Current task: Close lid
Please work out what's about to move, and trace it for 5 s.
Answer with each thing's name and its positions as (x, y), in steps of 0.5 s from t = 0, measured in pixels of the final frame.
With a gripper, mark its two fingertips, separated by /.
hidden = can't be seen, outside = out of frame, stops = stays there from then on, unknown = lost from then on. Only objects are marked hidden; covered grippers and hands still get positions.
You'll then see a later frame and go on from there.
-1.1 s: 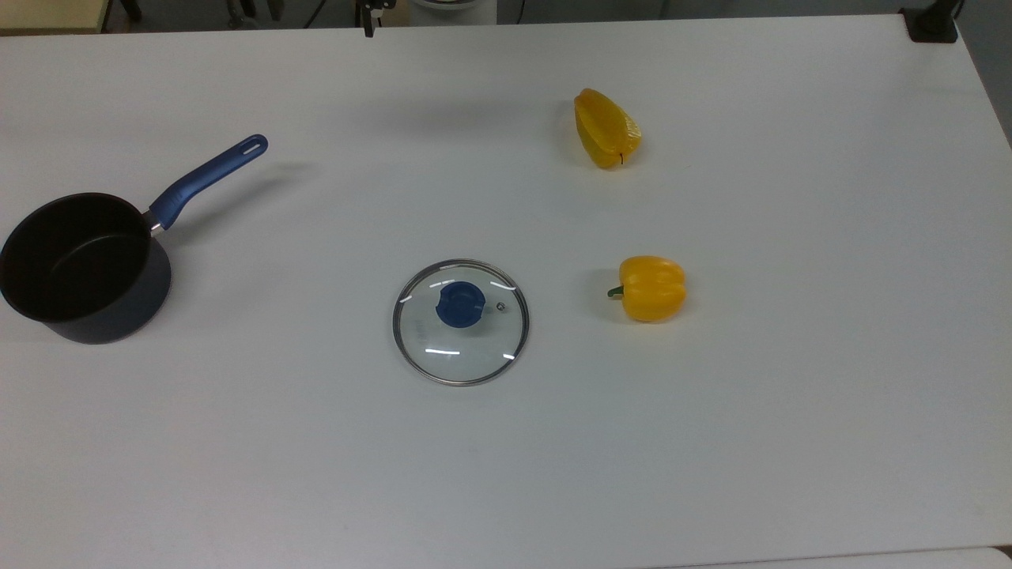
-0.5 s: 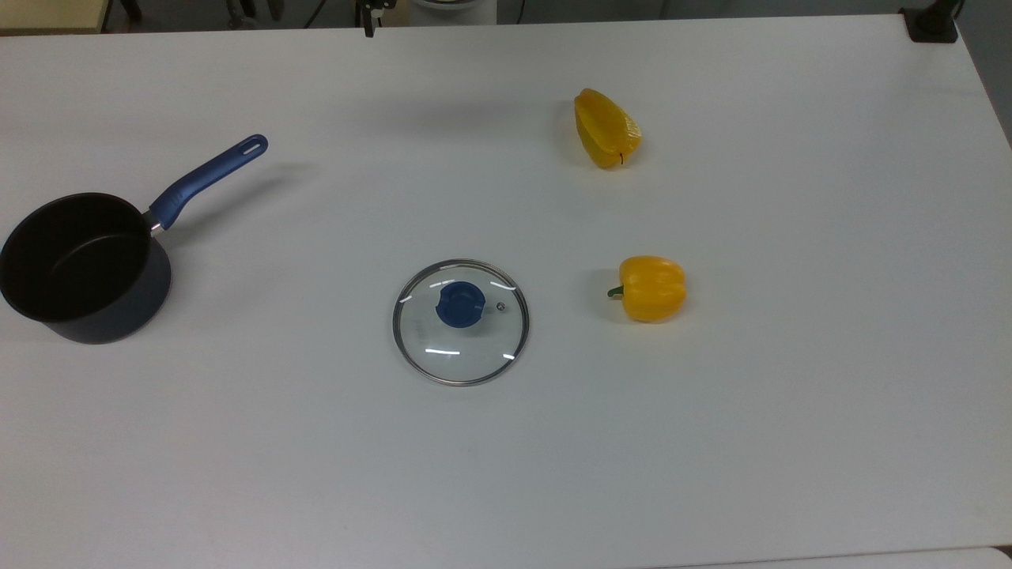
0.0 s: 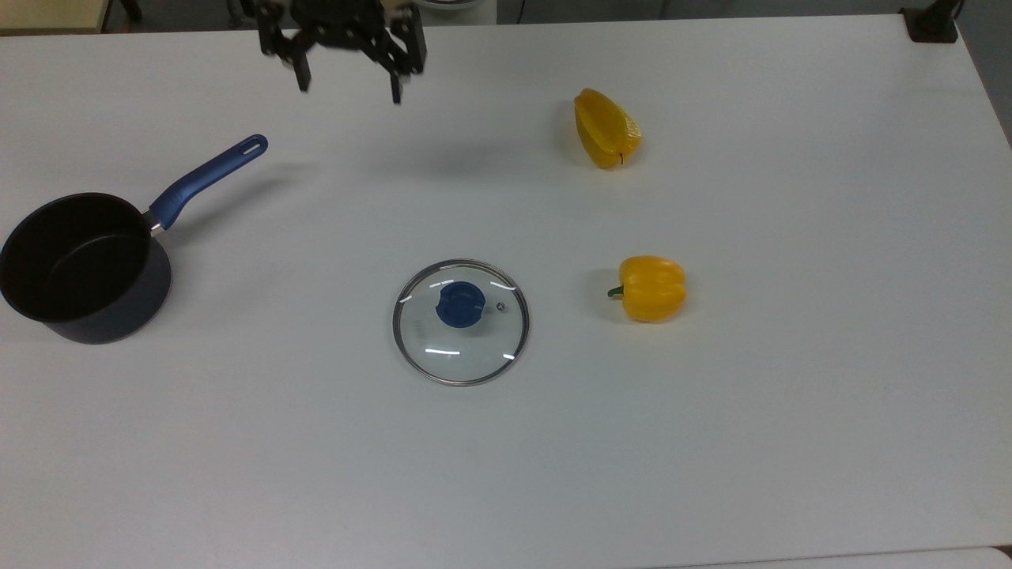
glass lid with blue knob: (460, 321) (460, 321) (460, 321) (460, 321) (462, 322) (460, 323) (424, 302) (266, 264) (113, 240) (61, 239) (65, 250)
black two-finger gripper: (304, 89)/(397, 103) (362, 197)/(447, 203) (399, 261)/(482, 269) (414, 290)/(493, 298) (429, 307)/(493, 314) (434, 312)/(487, 319) (396, 285)/(449, 296) (232, 234)/(281, 258) (71, 203)/(115, 232) (17, 204)/(57, 232) (23, 216)/(62, 243)

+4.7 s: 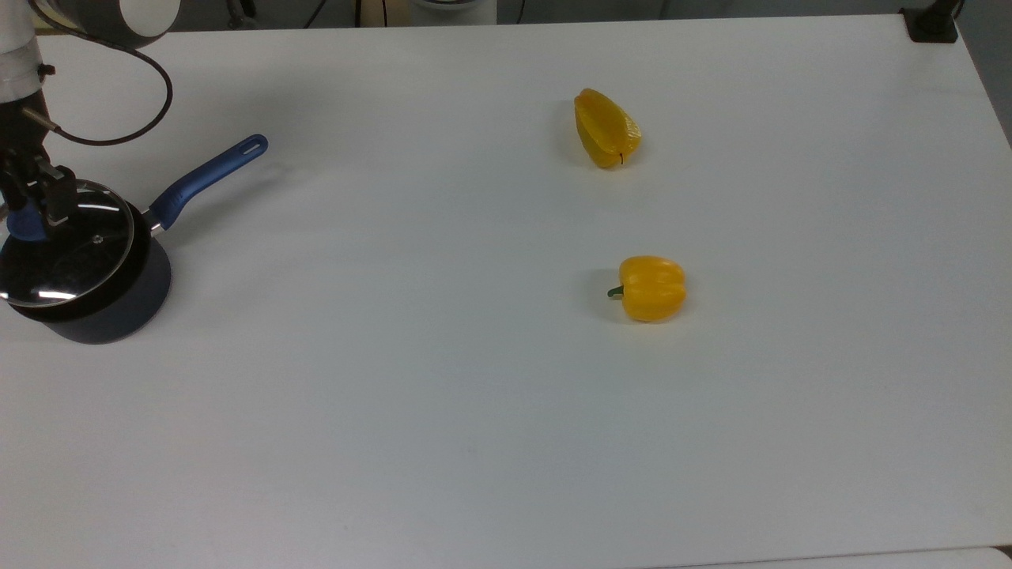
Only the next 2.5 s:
glass lid with blue knob: (55, 242) (73, 256) stops
black two-finger gripper: (13, 209)/(51, 236) (30, 221)/(69, 248) (30, 221)/(70, 248) (27, 223)/(72, 249) (9, 211)/(79, 248) (97, 150)/(185, 179)

